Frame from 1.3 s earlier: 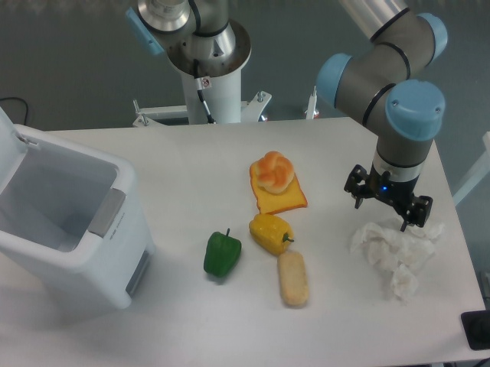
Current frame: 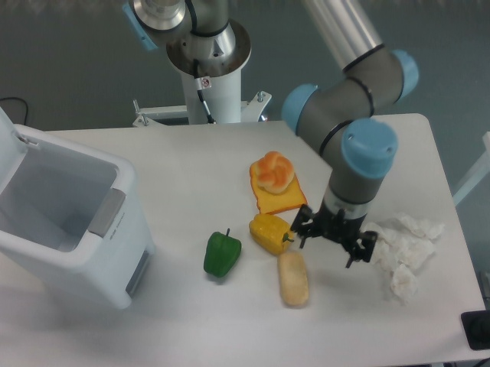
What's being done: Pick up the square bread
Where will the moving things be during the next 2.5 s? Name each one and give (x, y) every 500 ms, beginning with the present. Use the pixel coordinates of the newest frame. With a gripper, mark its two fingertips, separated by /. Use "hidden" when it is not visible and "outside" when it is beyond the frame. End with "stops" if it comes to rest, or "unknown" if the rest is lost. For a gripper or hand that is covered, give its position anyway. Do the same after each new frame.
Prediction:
long beige bread roll: (293, 279) (293, 279) (293, 279) (300, 281) (311, 285) (322, 288)
black two-finger gripper: (302, 248)/(348, 268) (288, 256)/(332, 275) (275, 265)/(317, 283) (278, 272)/(315, 286) (295, 277)/(324, 287) (312, 282)/(332, 288)

